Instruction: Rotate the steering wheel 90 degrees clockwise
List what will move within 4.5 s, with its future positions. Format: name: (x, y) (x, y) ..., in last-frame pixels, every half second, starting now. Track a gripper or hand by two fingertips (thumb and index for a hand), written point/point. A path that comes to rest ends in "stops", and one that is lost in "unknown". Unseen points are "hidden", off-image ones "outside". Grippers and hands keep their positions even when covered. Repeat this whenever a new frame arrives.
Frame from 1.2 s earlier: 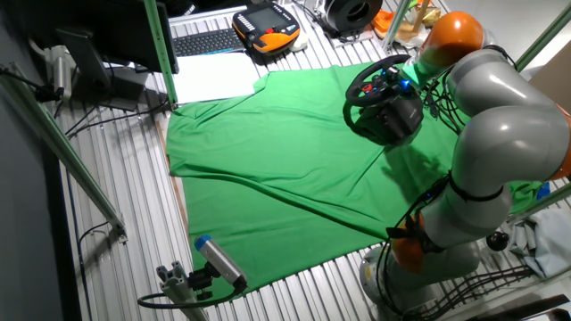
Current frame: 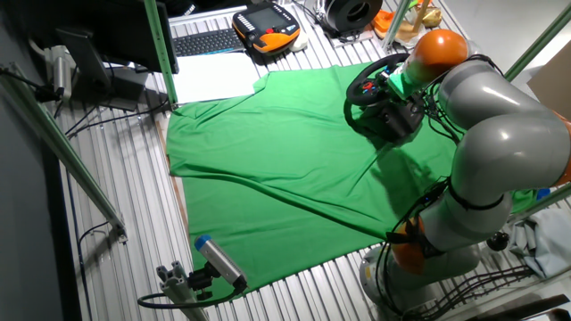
human hand: outside outside outside outside outside outside outside outside (214, 2)/(207, 9) (223, 19)/(221, 31)
gripper: (380, 91)/(385, 98) (377, 93)/(382, 99) (375, 93)/(380, 99) (374, 93)/(378, 99) (372, 93)/(376, 100) (371, 95)/(374, 99) (370, 95)/(372, 97) (367, 96)/(367, 96) stops

